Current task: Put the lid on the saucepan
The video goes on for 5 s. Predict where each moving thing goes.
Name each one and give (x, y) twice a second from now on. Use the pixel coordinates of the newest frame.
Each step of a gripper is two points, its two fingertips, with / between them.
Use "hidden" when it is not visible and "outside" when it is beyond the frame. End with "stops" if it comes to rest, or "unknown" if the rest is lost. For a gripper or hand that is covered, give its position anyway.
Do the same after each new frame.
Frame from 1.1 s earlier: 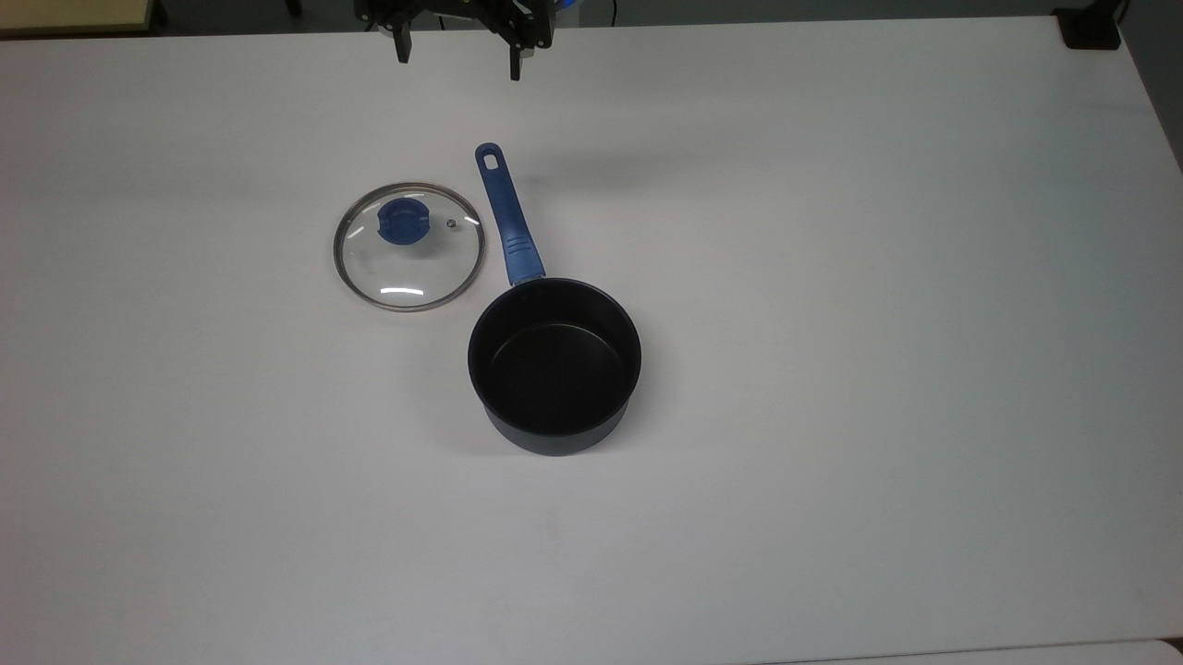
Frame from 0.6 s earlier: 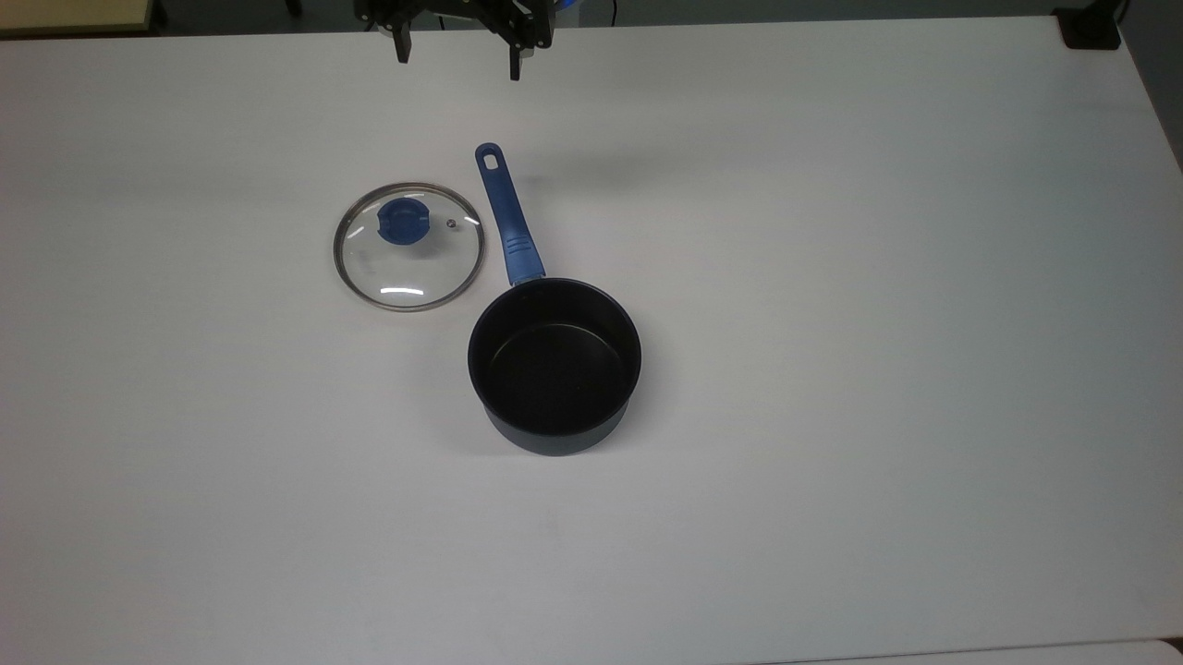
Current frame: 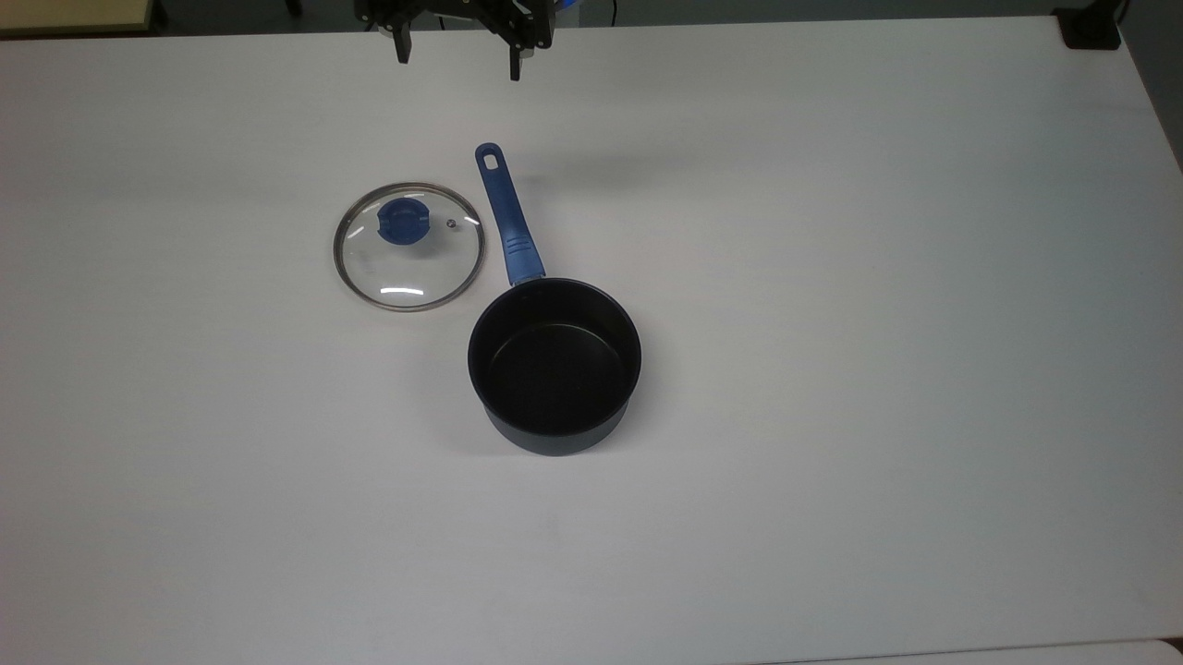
black two-finger gripper: (403, 61)/(516, 78) (403, 62)/(516, 78) (402, 63)/(515, 79) (387, 64)/(499, 73) (342, 70)/(451, 71) (336, 141)/(431, 136) (328, 210)/(415, 200) (341, 224)/(425, 213) (355, 224)/(436, 212) (373, 232)/(447, 218) (377, 239)/(443, 226)

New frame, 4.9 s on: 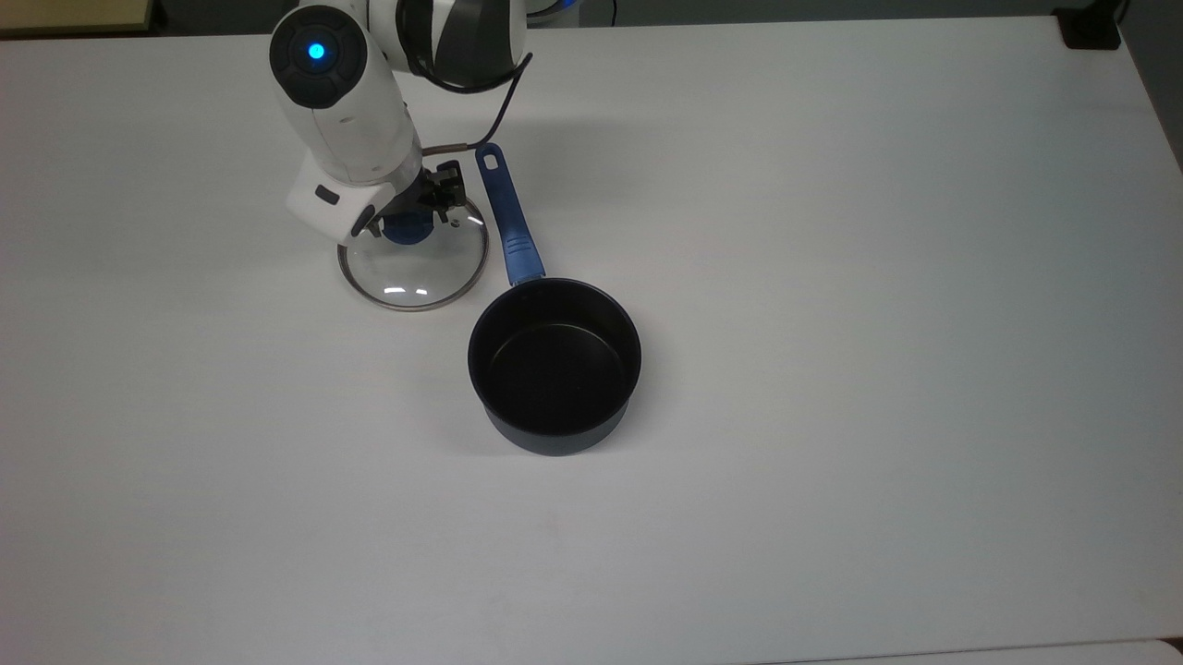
glass lid with blue knob: (412, 246) (391, 247) (346, 249) (370, 284) (482, 319) (530, 333) (544, 339) (562, 342) (565, 352) stops
black two-finger gripper: (377, 235)/(446, 222) (356, 240)/(421, 229) (311, 236)/(378, 229) (333, 267)/(404, 258) (450, 299)/(522, 288) (499, 318)/(570, 307) (511, 324)/(583, 313) (529, 327)/(601, 316) (516, 330)/(609, 321) (467, 276)/(572, 267) (400, 107)/(512, 109)

